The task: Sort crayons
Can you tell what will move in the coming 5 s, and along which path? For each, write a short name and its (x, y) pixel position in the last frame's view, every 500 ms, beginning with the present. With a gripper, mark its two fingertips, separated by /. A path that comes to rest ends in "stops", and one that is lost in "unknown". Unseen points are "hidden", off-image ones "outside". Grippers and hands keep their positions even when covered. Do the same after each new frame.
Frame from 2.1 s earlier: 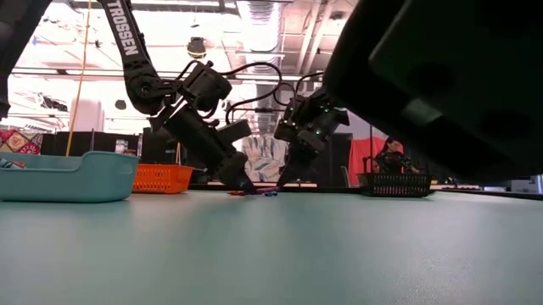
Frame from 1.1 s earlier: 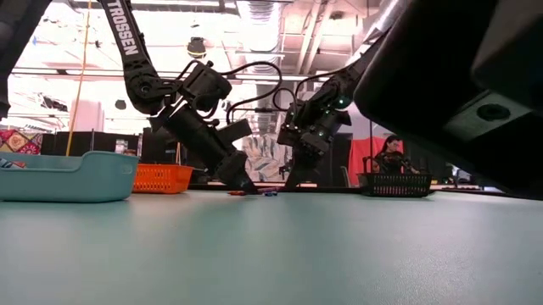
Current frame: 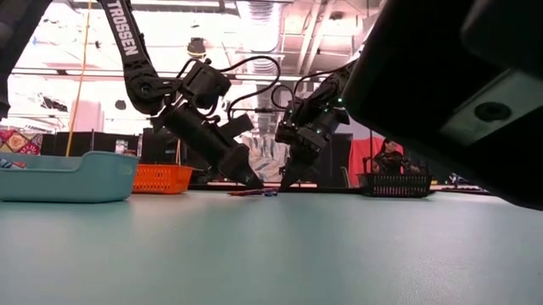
robot's left gripper: (257, 184)/(262, 187) (257, 186)/(261, 189) (258, 183)/(262, 187) (260, 182)/(263, 186) (258, 184)/(262, 189) (258, 185)/(261, 190) (256, 186)/(259, 192) (257, 179)/(260, 185) (257, 166)/(260, 172) (251, 179)/(251, 186) (251, 192)/(249, 195)
robot's right gripper: (282, 182)/(281, 186) (284, 184)/(283, 187) (293, 185)/(291, 188) (293, 173)/(291, 181) (283, 167)/(283, 181) (279, 170)/(281, 185) (286, 170)/(288, 185) (289, 175)/(291, 188) (281, 171)/(282, 185) (302, 155)/(302, 172) (310, 153)/(309, 171)

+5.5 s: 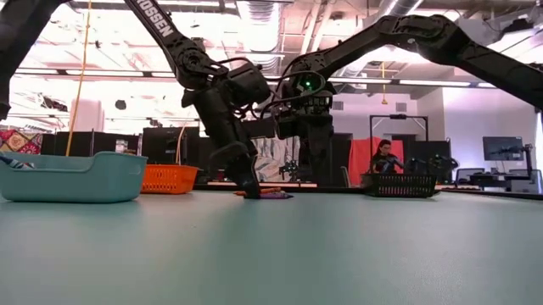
purple crayon: (271, 196) (264, 141) (257, 86) hidden hidden hidden hidden hidden hidden (359, 130) (391, 165)
light blue crayon: (283, 193) (290, 193) (297, 193) stops
robot's left gripper: (253, 202)/(252, 204) (252, 197)/(252, 197) (262, 91)/(262, 91) outside outside outside outside outside (263, 15)/(264, 13) (253, 65)/(248, 60) (249, 57)/(243, 51)
robot's right gripper: (319, 153)/(319, 171) (321, 148)/(321, 165) (311, 77)/(309, 90) outside/(284, 0) outside outside outside outside outside (339, 119)/(339, 119) (371, 159)/(371, 159)

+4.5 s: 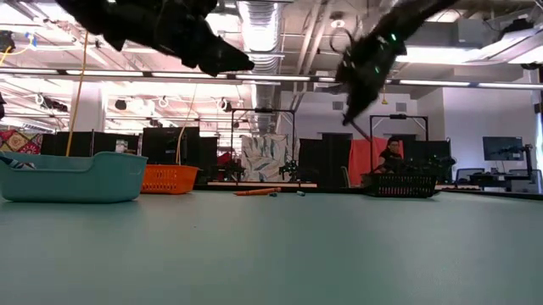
purple crayon: (359, 130) (391, 165) (395, 169) hidden hidden hidden hidden hidden hidden hidden hidden
robot's left gripper: (253, 65)/(248, 60) (249, 57)/(243, 51) (259, 80)/(254, 75) (265, 89)/(263, 87) (261, 119)/(262, 121) (265, 169)/(265, 172) (262, 176)/(262, 178) (262, 191)/(262, 193) (264, 195)/(264, 196) (259, 197)/(259, 197) (257, 194)/(257, 194)
robot's right gripper: (339, 119)/(339, 119) (371, 159)/(371, 159) (381, 168)/(381, 168) (380, 168)/(381, 168) (352, 140)/(353, 144) (369, 140)/(364, 147) (385, 145)/(378, 152) (392, 143)/(384, 150) (396, 141)/(387, 149) stops

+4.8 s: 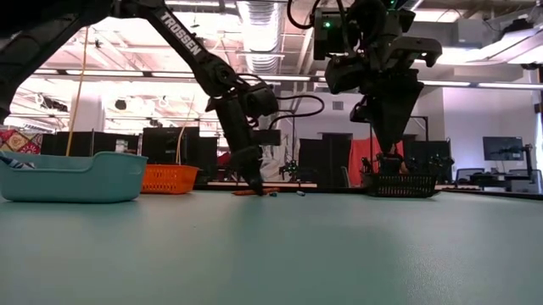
orange crayon: (256, 191) (255, 187) (261, 168) (255, 140) (216, 128) (176, 127) (161, 140) (160, 145) (155, 154) stops
robot's left gripper: (259, 195)/(259, 195) (259, 192)/(259, 192) (268, 170)/(268, 170) (261, 143)/(261, 143) (221, 130)/(221, 130) (178, 129)/(177, 129) (163, 140)/(162, 140) (161, 148)/(161, 148) (160, 161)/(159, 161) stops
robot's right gripper: (396, 141)/(387, 149) (398, 141)/(389, 149) (408, 141)/(401, 149) (410, 140)/(403, 149) (408, 144)/(402, 150) (412, 143)/(403, 150) stops

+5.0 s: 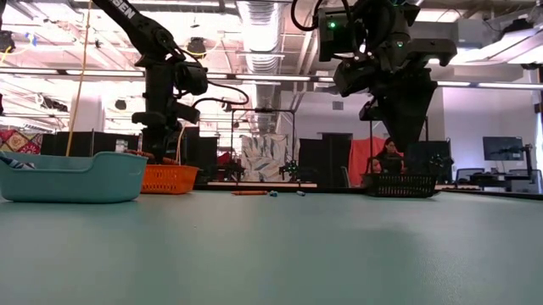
light blue crayon: (301, 193) (301, 193) (301, 193) (301, 193) (301, 193) (301, 193) (301, 193) (301, 193) (301, 193) (291, 194) (277, 194)
robot's left gripper: (161, 161)/(160, 162) (160, 161)/(158, 162) (179, 148)/(178, 149) (208, 145)/(207, 145) (239, 155)/(239, 156) (254, 156)/(254, 158) (252, 150)/(251, 152) (254, 144)/(252, 147) (254, 144)/(252, 147) (256, 141)/(254, 144) (247, 152)/(244, 155)
robot's right gripper: (415, 143)/(405, 150) (415, 143)/(405, 150) (412, 143)/(403, 150) (378, 148)/(372, 153) (346, 151)/(344, 154) (319, 145)/(321, 148) (308, 152)/(313, 155) (308, 180)/(315, 182) (296, 182)/(303, 183) (303, 195)/(309, 195) (299, 189)/(297, 188)

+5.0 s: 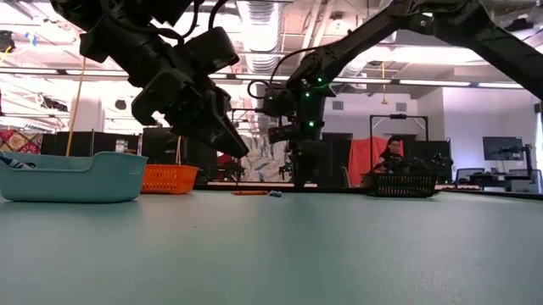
orange crayon: (249, 193) (249, 193) (249, 193) (249, 193) (249, 193) (249, 193) (249, 193) (248, 193) (244, 189) (239, 180) (230, 190)
robot's left gripper: (247, 152)/(244, 155) (246, 153)/(243, 156) (247, 154)/(245, 157) (249, 152)/(247, 155) (249, 152)/(246, 155) (252, 149)/(254, 152) (248, 169)/(251, 170) (248, 190)/(252, 192) (243, 195)/(244, 195) (242, 187)/(242, 187) (217, 150)/(217, 150)
robot's right gripper: (299, 189)/(297, 188) (294, 189)/(286, 186) (285, 187)/(276, 184) (283, 188)/(274, 185) (290, 189)/(280, 187) (331, 185)/(326, 187) (386, 196)/(379, 201) (388, 191)/(382, 196) (386, 186)/(380, 191) stops

